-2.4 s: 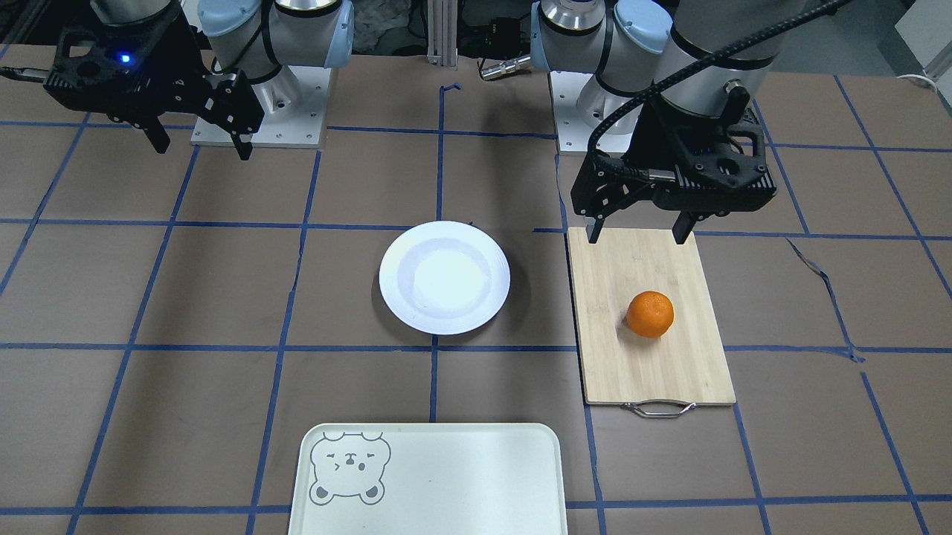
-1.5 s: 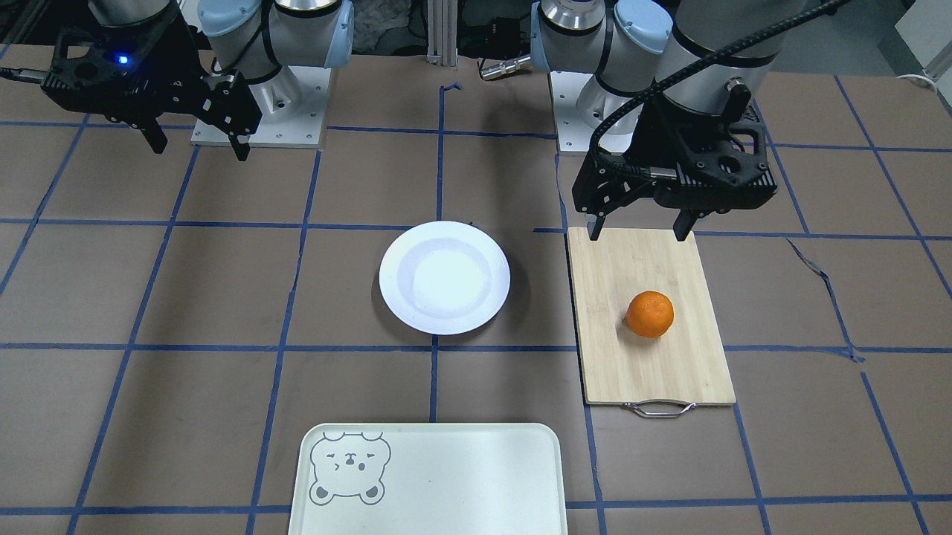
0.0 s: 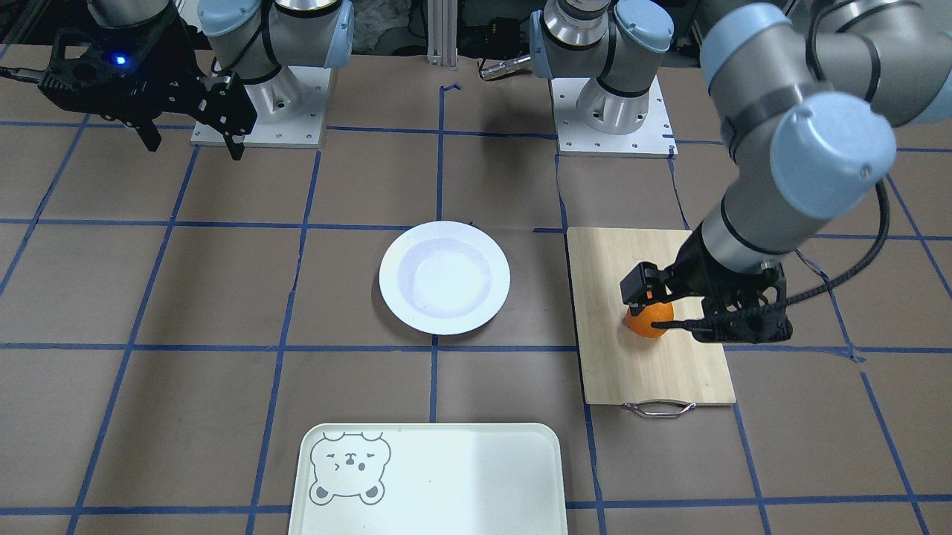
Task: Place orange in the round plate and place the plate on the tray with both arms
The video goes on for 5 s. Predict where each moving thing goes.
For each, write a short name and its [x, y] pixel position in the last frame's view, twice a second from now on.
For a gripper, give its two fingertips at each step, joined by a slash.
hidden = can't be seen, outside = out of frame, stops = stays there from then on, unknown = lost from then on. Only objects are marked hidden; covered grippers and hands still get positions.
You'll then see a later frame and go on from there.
orange: [650, 314] [650, 314] [650, 314] [652, 315] [658, 322] [621, 332] [523, 297] [444, 267] stops
robot's left gripper: [699, 307]/[634, 307] [693, 326]/[639, 326] [678, 327]/[626, 324] [667, 326]/[629, 322] [678, 335]/[637, 332] [647, 346]/[604, 348] [516, 302]/[473, 308] [468, 264]/[429, 268] [465, 271]/[422, 274] [487, 275]/[430, 279] [576, 250]/[509, 245]
robot's right gripper: [238, 157]/[161, 149] [237, 157]/[160, 149] [237, 157]/[160, 150] [237, 158]/[160, 150] [237, 158]/[160, 150] [236, 158]/[159, 150] [237, 158]/[160, 150] [237, 159]/[160, 151] [237, 159]/[160, 152] [238, 167]/[162, 159] [260, 197]/[191, 197]

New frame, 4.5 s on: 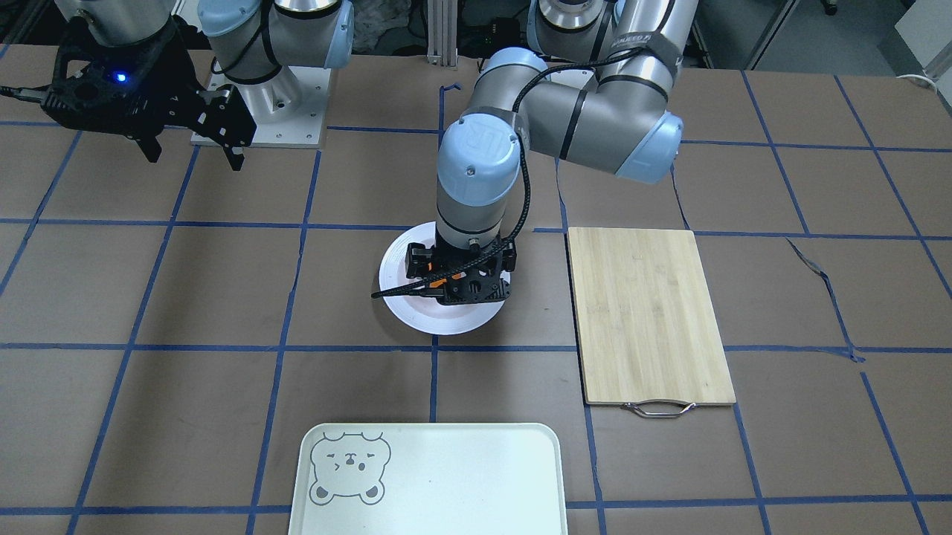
robot's left gripper: [487, 275]/[431, 279] [577, 250]/[510, 245] [652, 214]/[581, 210] [666, 216]/[596, 212] [667, 214]/[597, 210] [676, 207]/[605, 205] [689, 198]/[619, 198] stops
robot's right gripper: [238, 167]/[162, 159] [261, 197]/[191, 197] [287, 245]/[230, 258] [334, 267]/[289, 281] [356, 285]/[320, 300] [373, 288]/[340, 305] [391, 287]/[361, 303] [408, 288]/[378, 305] [417, 288]/[391, 302] [416, 290]/[397, 300] [407, 297]/[404, 298]

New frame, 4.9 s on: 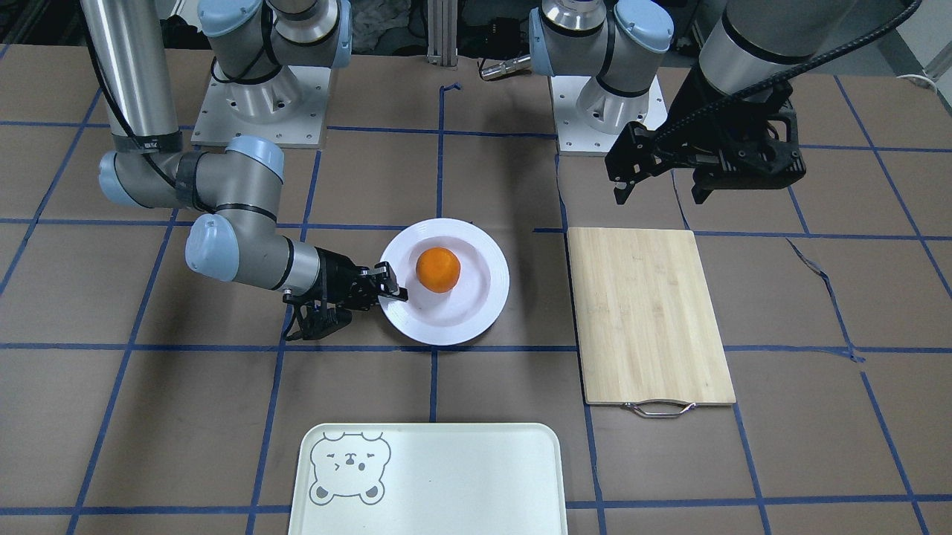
orange: [437, 269] [429, 294] [424, 316] [426, 336] [436, 394] [447, 452] [444, 468] [440, 478] stops
round white plate: [443, 281] [441, 288] [437, 307] [433, 355] [434, 414] [434, 472] [429, 486] [425, 495] stops
robot's right gripper: [408, 296]/[403, 299] [406, 299]/[403, 301] [399, 320]/[396, 322] [389, 372]/[386, 374] [384, 451]/[380, 452] [387, 496]/[384, 496] [385, 504]/[382, 505] [377, 517]/[373, 518] [378, 520]/[364, 521] [366, 522]/[319, 524] [324, 466]/[264, 465]

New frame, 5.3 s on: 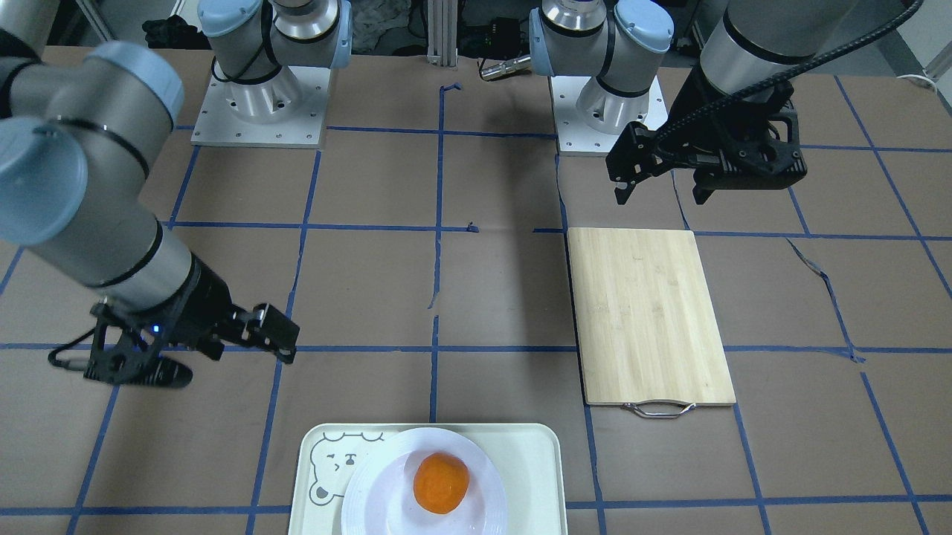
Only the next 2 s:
robot's right gripper: [293, 362]/[227, 359] [276, 234]/[209, 228] [258, 171]/[186, 164] [244, 161]/[168, 152] [244, 161]/[168, 153]

